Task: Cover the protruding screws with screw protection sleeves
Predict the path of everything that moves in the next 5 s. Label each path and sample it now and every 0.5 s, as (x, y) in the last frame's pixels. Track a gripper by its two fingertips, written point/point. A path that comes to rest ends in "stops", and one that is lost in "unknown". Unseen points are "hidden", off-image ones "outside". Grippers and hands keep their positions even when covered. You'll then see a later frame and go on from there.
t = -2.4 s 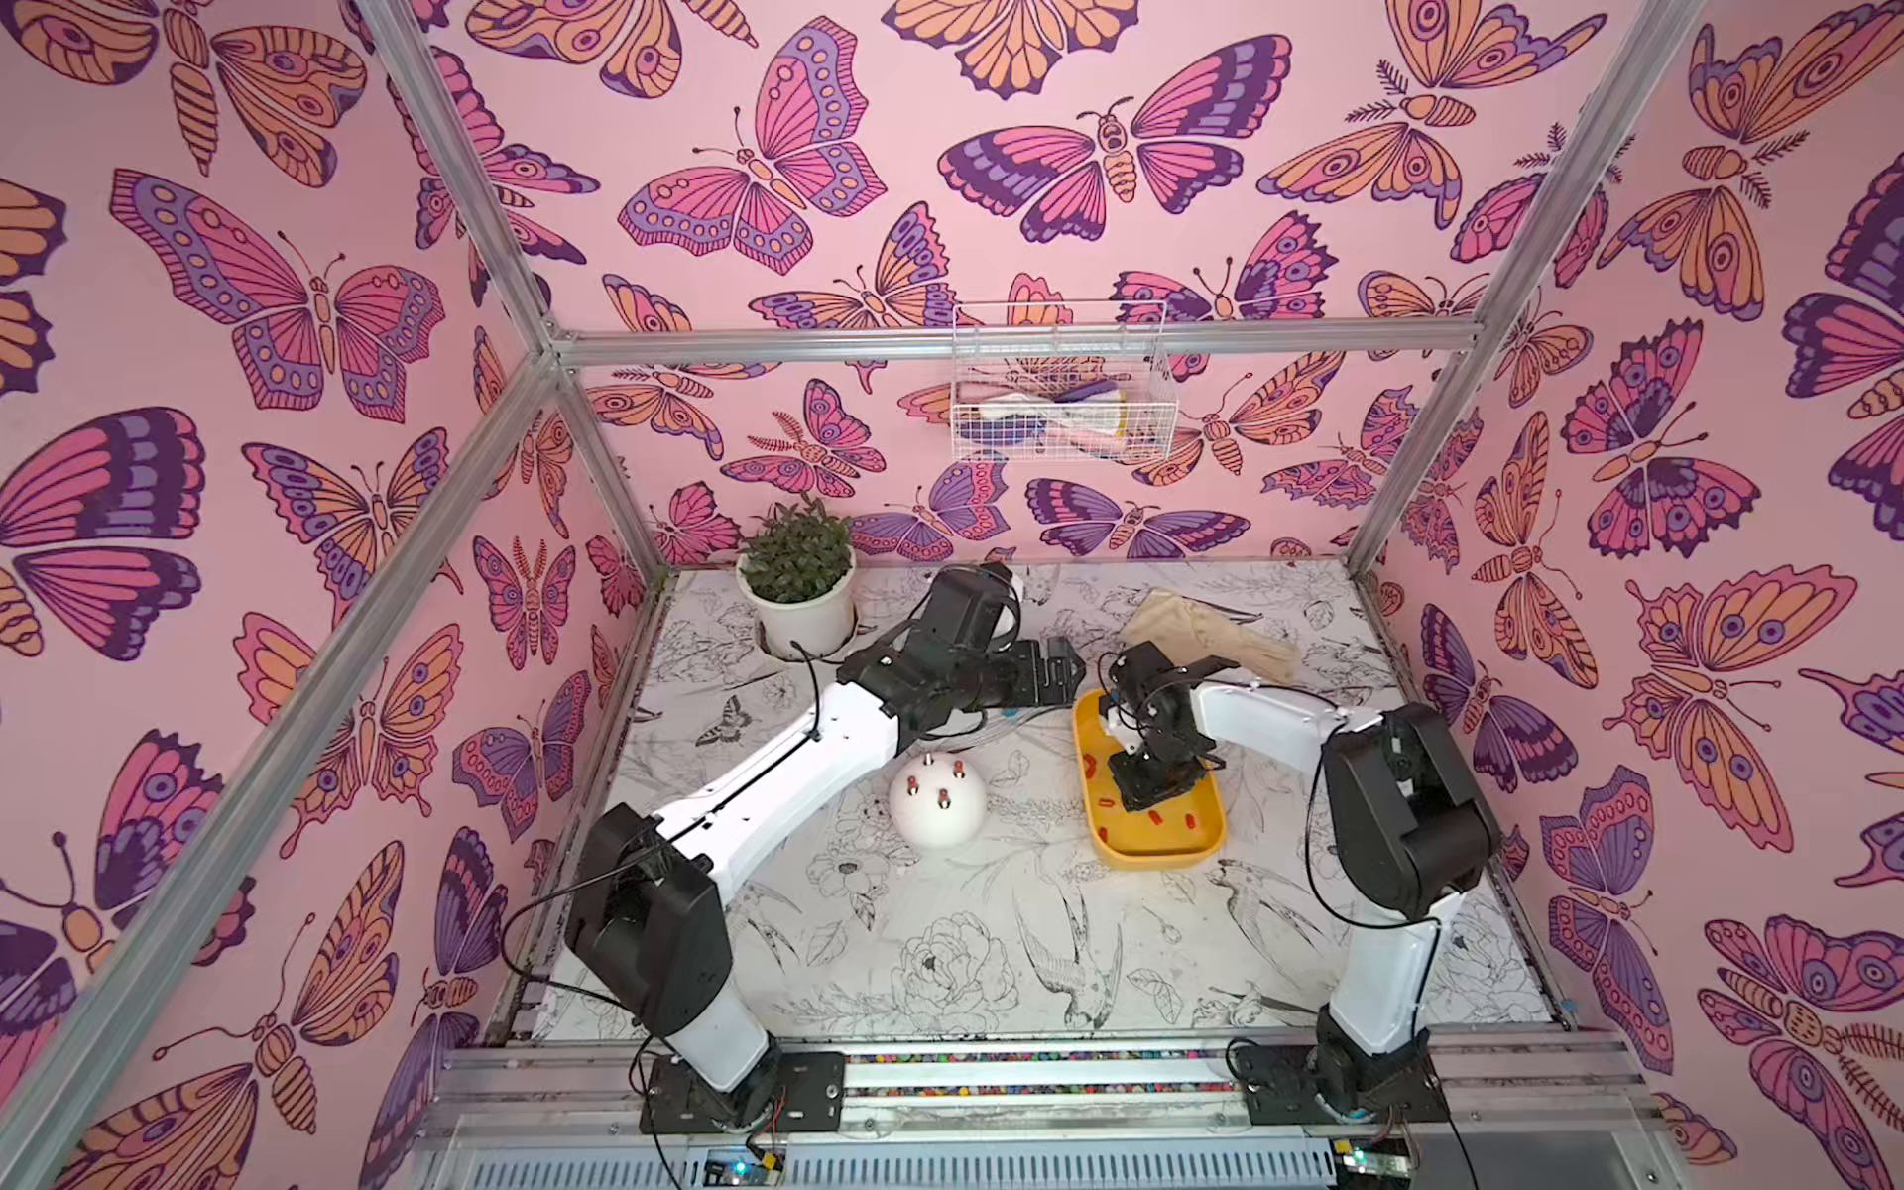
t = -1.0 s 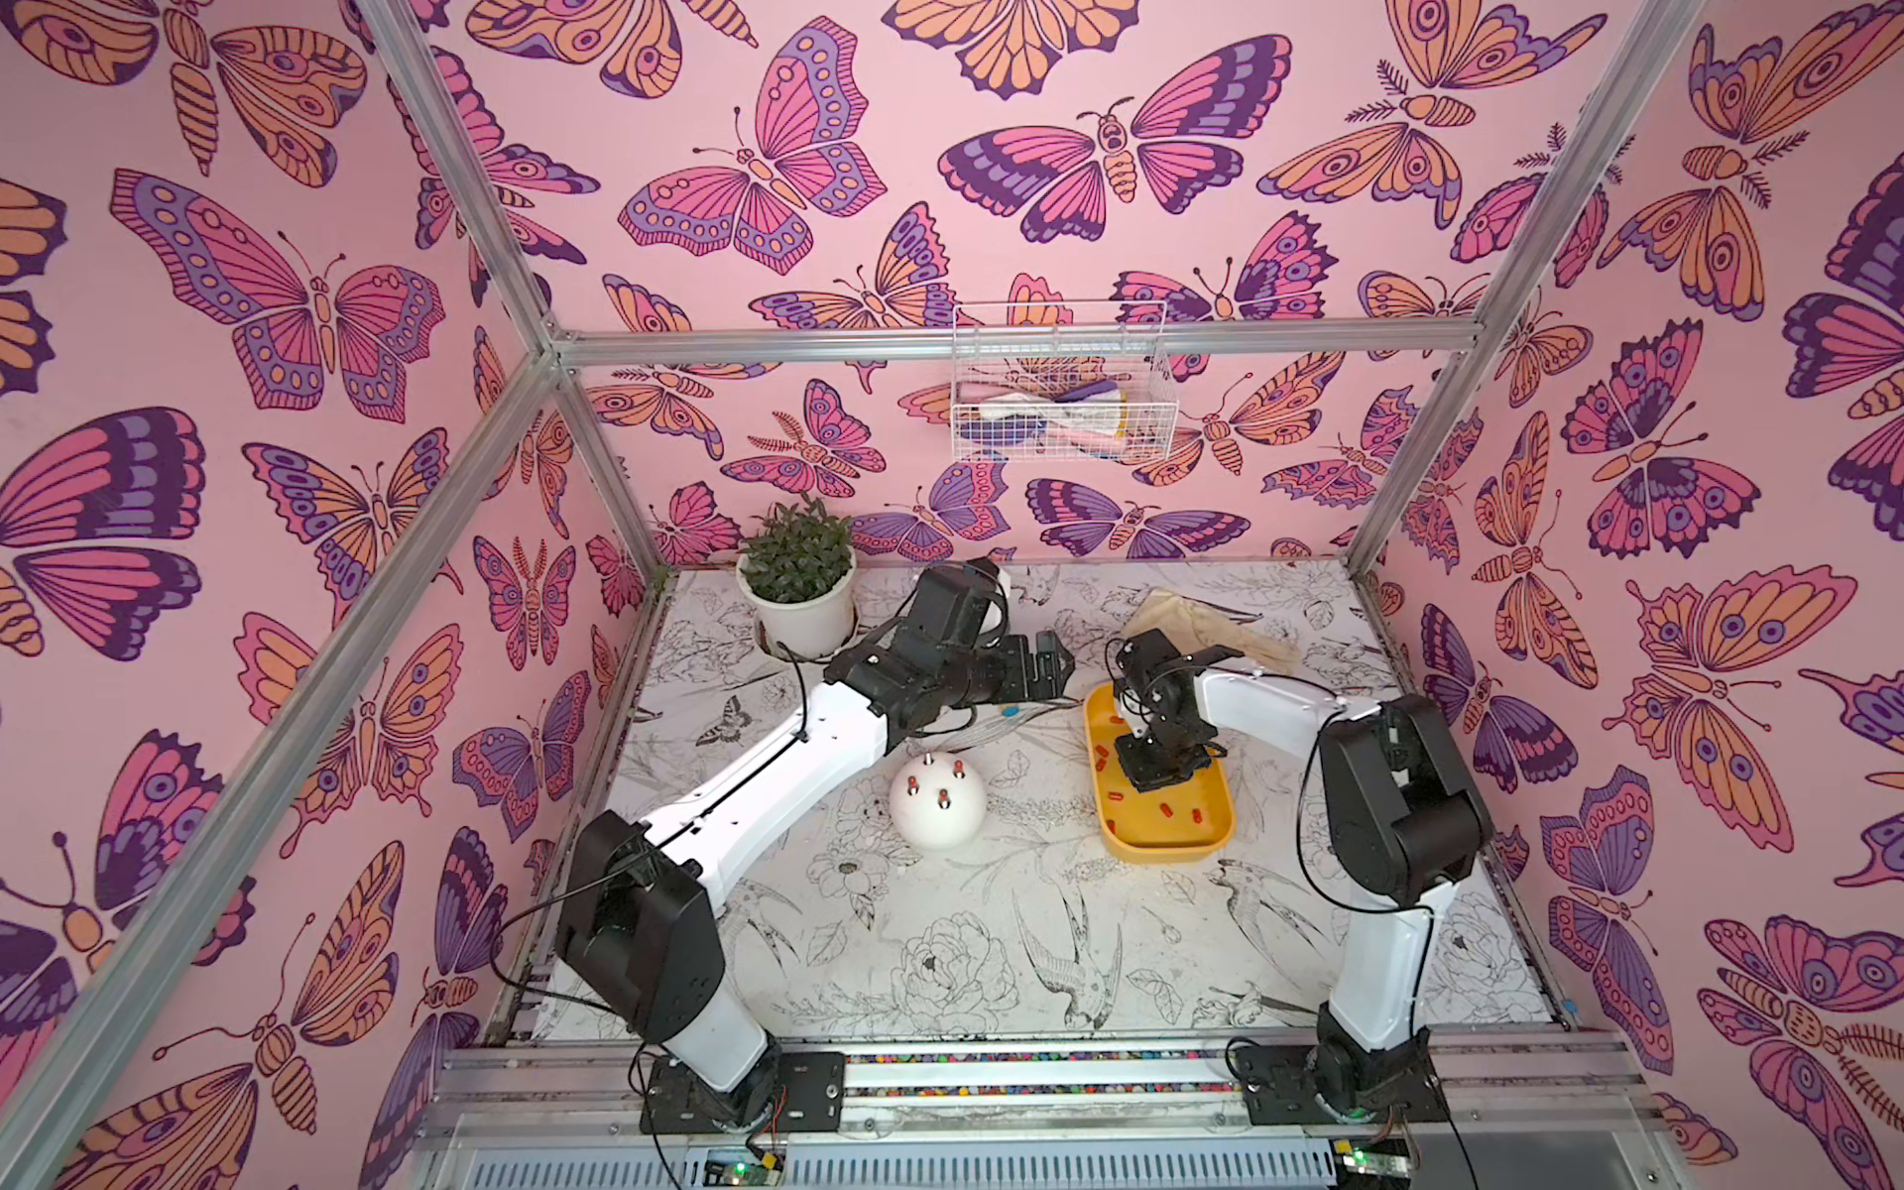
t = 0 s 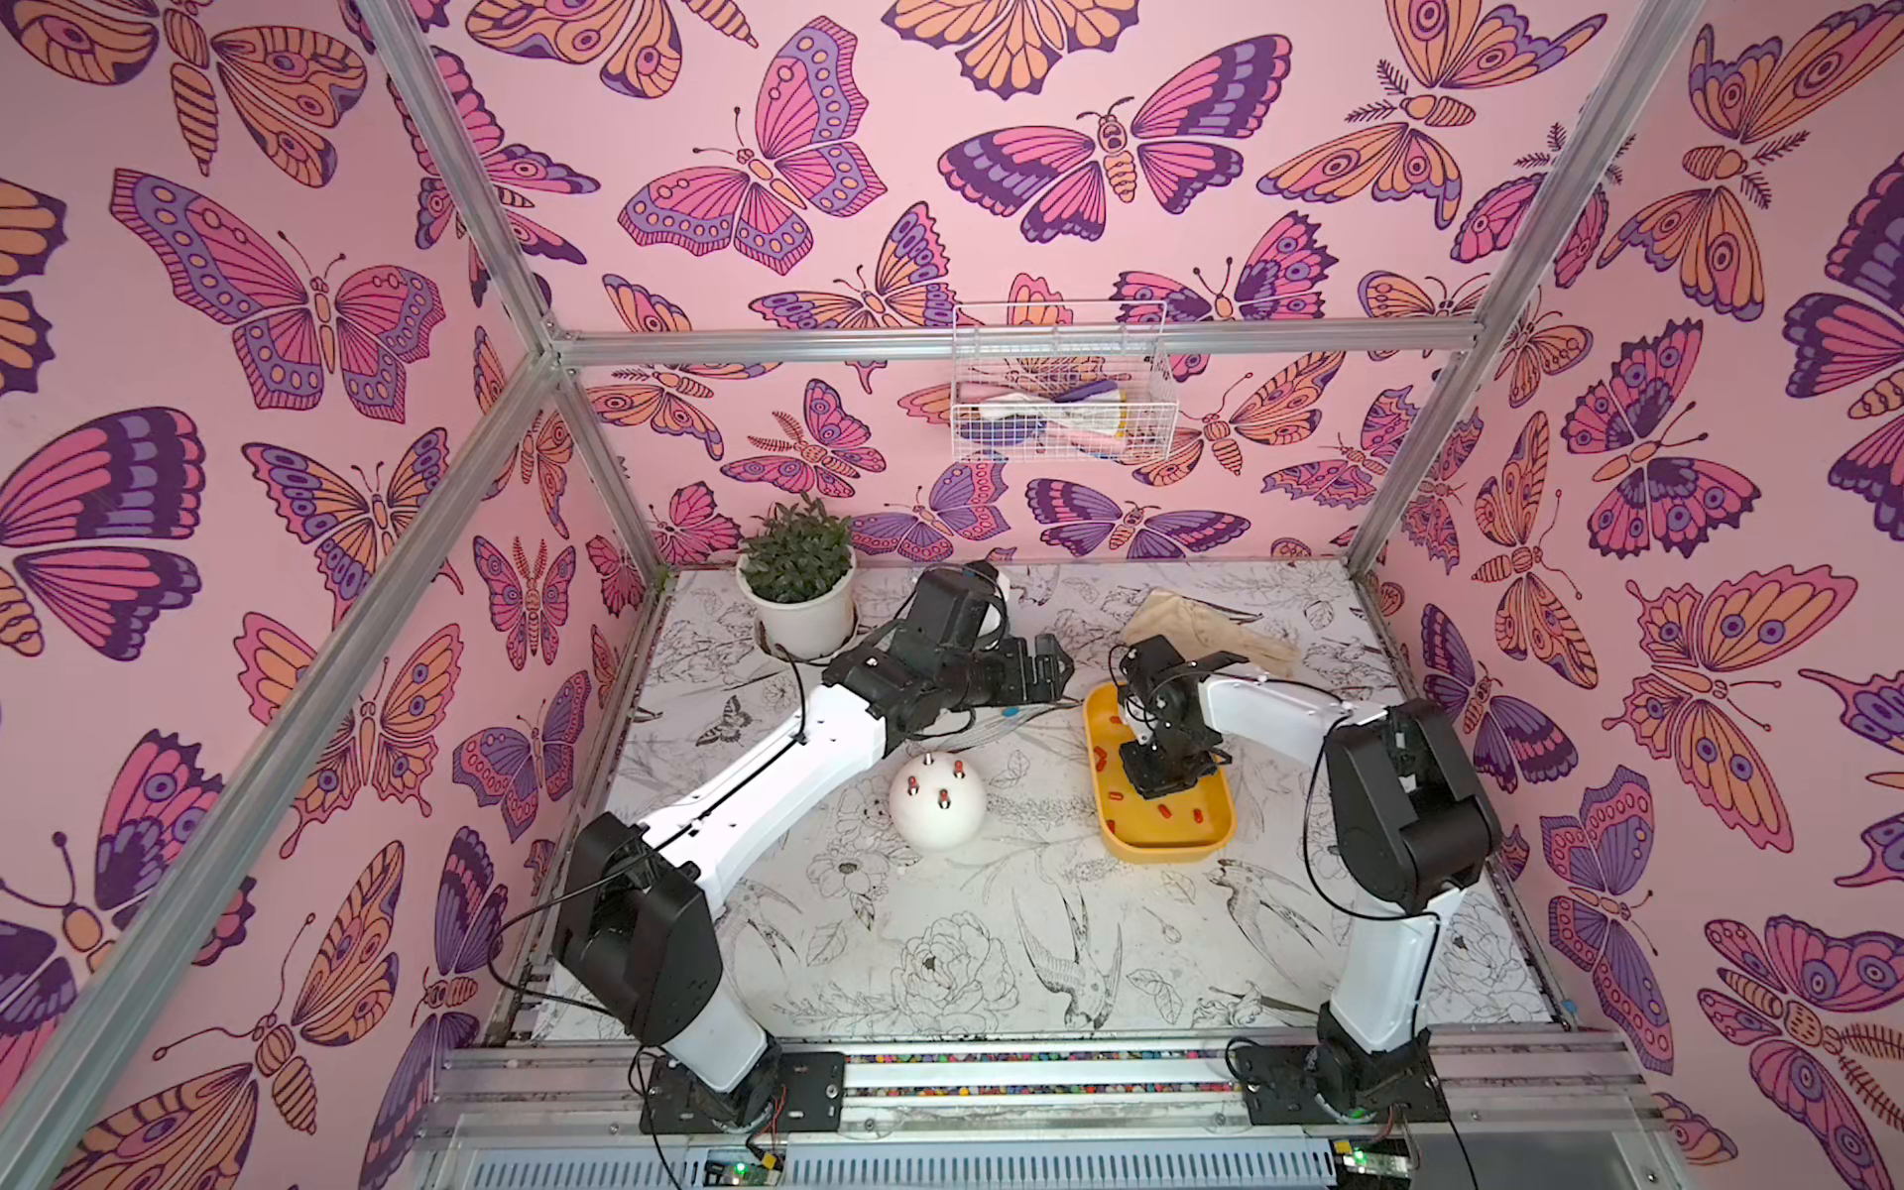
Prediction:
robot's left gripper: (1005, 668)/(1071, 663) (1005, 668)/(1071, 663) (1005, 668)/(1071, 663) (1007, 673)/(1073, 667) (1032, 689)/(1096, 683) (1087, 705)/(1151, 704) (1100, 714)/(1163, 715) stops
robot's right gripper: (1144, 796)/(1154, 793) (1143, 796)/(1152, 794) (1144, 794)/(1149, 793) (1146, 782)/(1149, 781) (1152, 757)/(1156, 756) (1152, 757)/(1157, 755) (1153, 745)/(1157, 744) stops

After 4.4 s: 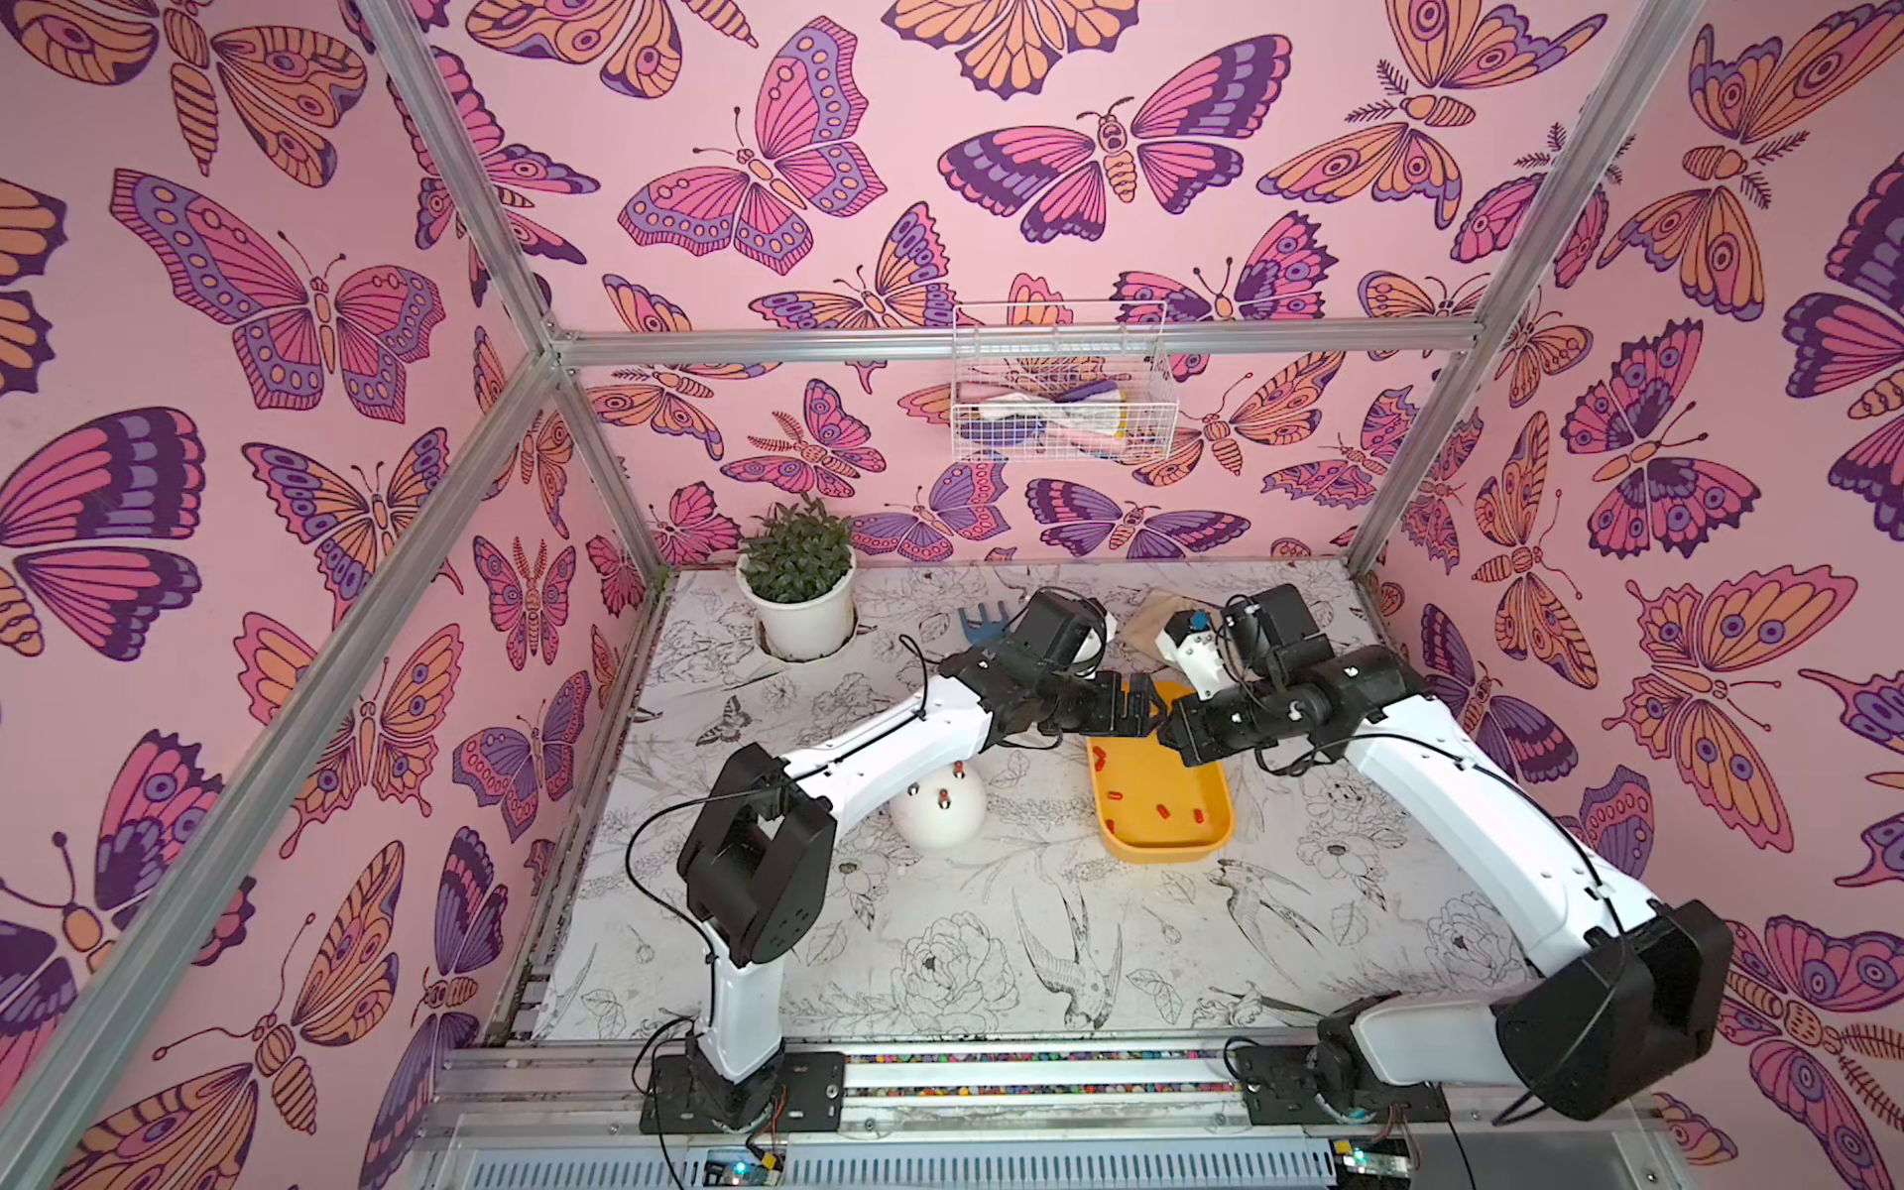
robot's left gripper: (1103, 709)/(1166, 710) (1103, 710)/(1166, 711) (1102, 712)/(1164, 713) (1100, 718)/(1162, 718) (1091, 711)/(1154, 710) (1012, 602)/(1076, 596) (875, 617)/(945, 604) (797, 665)/(868, 645) (798, 701)/(868, 681) stops
robot's right gripper: (1159, 737)/(1162, 736) (1161, 736)/(1164, 735) (1162, 734)/(1165, 734) (1162, 735)/(1164, 734) (1157, 733)/(1159, 732) (1149, 724)/(1150, 724) (1084, 693)/(1085, 693) (1013, 699)/(1014, 698) (946, 719)/(947, 718) (944, 738)/(946, 737) (942, 746)/(944, 745)

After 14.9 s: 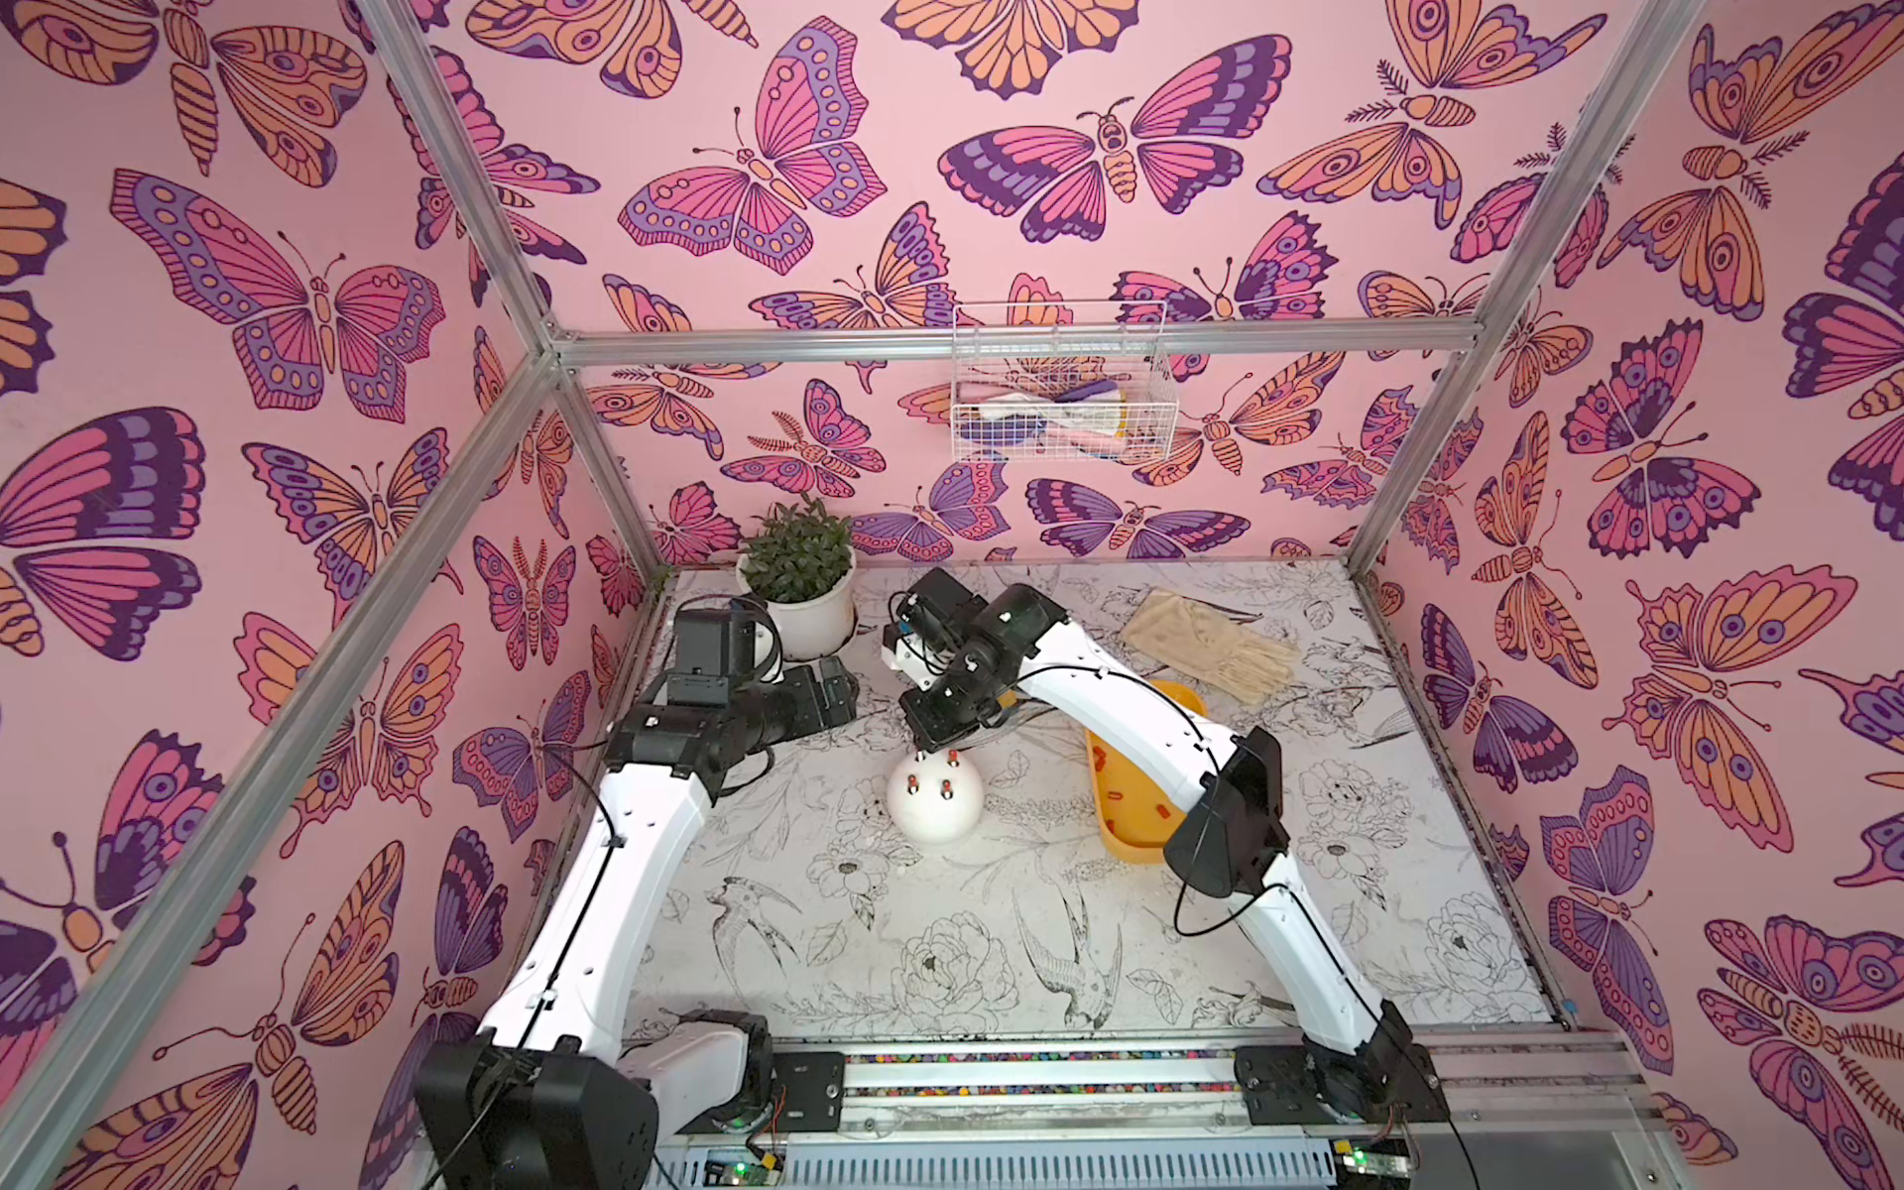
robot's left gripper: (787, 699)/(857, 680) (787, 699)/(857, 680) (788, 699)/(858, 680) (788, 699)/(858, 680) (779, 695)/(849, 675) (785, 697)/(851, 676) (828, 731)/(890, 714) (881, 741)/(903, 736) (906, 735)/(906, 735) (918, 723)/(918, 723) (923, 723)/(923, 723)
robot's right gripper: (914, 746)/(919, 744) (913, 746)/(917, 744) (912, 746)/(916, 744) (910, 756)/(922, 750) (934, 717)/(950, 708) (1003, 714)/(1004, 713) (998, 729)/(999, 728) stops

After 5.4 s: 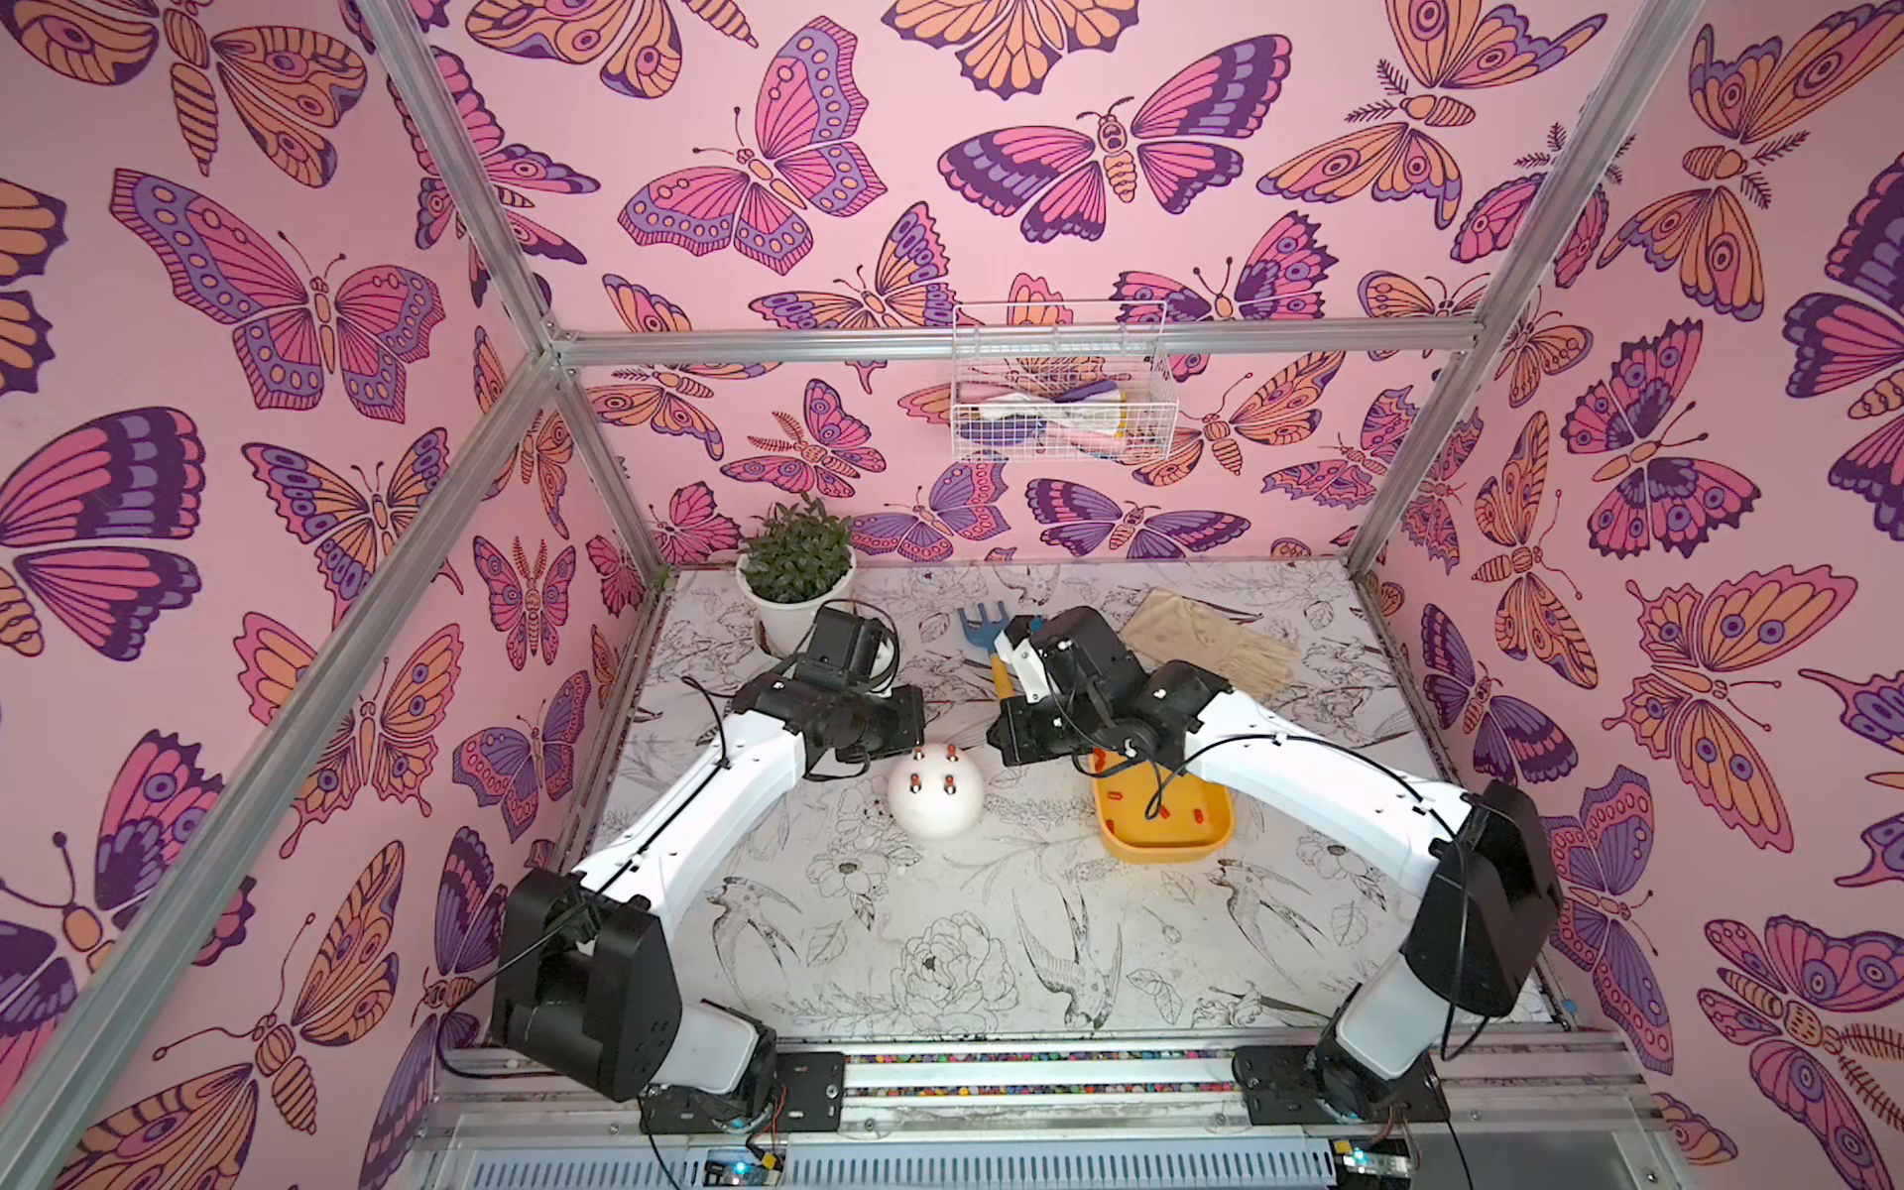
robot's left gripper: (923, 723)/(924, 723) (924, 726)/(925, 726) (924, 728)/(925, 728) (925, 729)/(925, 729) (924, 728)/(924, 728) (924, 727)/(924, 727) (904, 713)/(928, 708) (837, 685)/(908, 670) (745, 712)/(817, 685) (711, 725)/(784, 703) (711, 710)/(786, 696)
robot's right gripper: (988, 737)/(990, 737) (990, 742)/(992, 741) (991, 744)/(992, 743) (992, 746)/(994, 746) (993, 746)/(994, 746) (1003, 738)/(1007, 737) (1067, 708)/(1078, 708) (1164, 697)/(1183, 702) (1199, 686)/(1262, 709) (1224, 685)/(1296, 708) (1242, 662)/(1319, 677)

